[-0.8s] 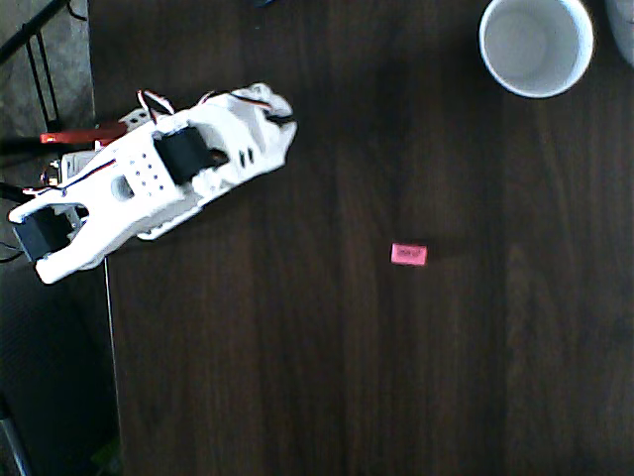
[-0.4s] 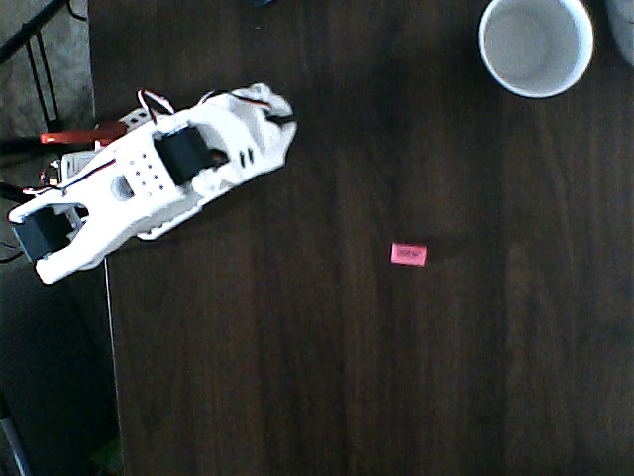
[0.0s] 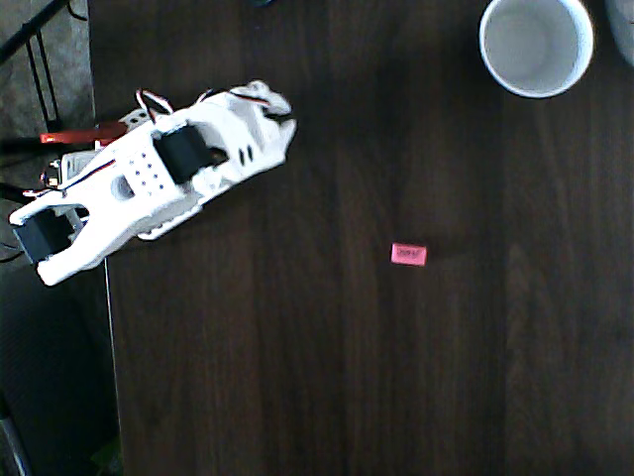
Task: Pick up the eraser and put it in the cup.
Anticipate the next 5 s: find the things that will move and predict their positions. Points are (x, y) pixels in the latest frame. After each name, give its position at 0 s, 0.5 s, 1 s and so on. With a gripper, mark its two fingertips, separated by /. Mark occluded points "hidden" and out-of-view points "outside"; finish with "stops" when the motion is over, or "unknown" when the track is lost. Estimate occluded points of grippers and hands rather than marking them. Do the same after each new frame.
pink eraser: (409, 255) (409, 255) (409, 255) (409, 255) (409, 255) (409, 255) hidden hidden hidden hidden (478, 136)
white robot gripper: (290, 110)/(295, 121) (291, 110)/(297, 124) (335, 150)/(333, 175) (380, 192)/(372, 225) (411, 225)/(398, 261) (411, 240)/(398, 276) (411, 238)/(399, 274) (412, 240)/(403, 270) (415, 243)/(410, 264) (449, 195)/(445, 214) (492, 125)/(489, 145)

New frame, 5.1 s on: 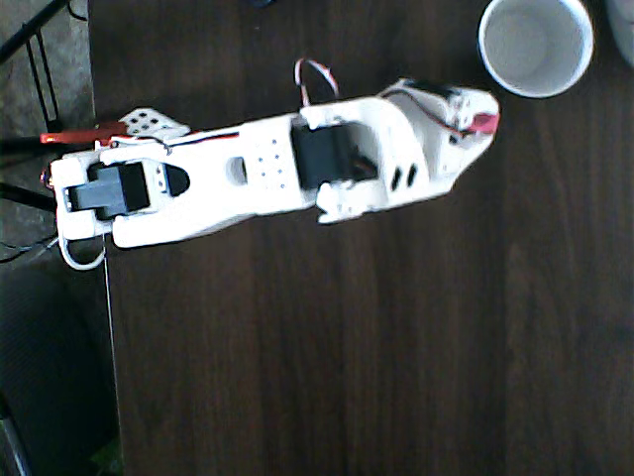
pink eraser: (483, 123) (516, 39) (548, 38) hidden hidden (519, 43) stops
white robot gripper: (497, 112)/(494, 133) (530, 28)/(530, 49) (562, 27)/(560, 49) (554, 31)/(549, 59) (545, 35)/(537, 69) (517, 64)/(510, 93) (387, 125)/(388, 135) (317, 163)/(320, 173) (308, 180)/(308, 188) (304, 177)/(304, 187) (301, 169)/(302, 182)

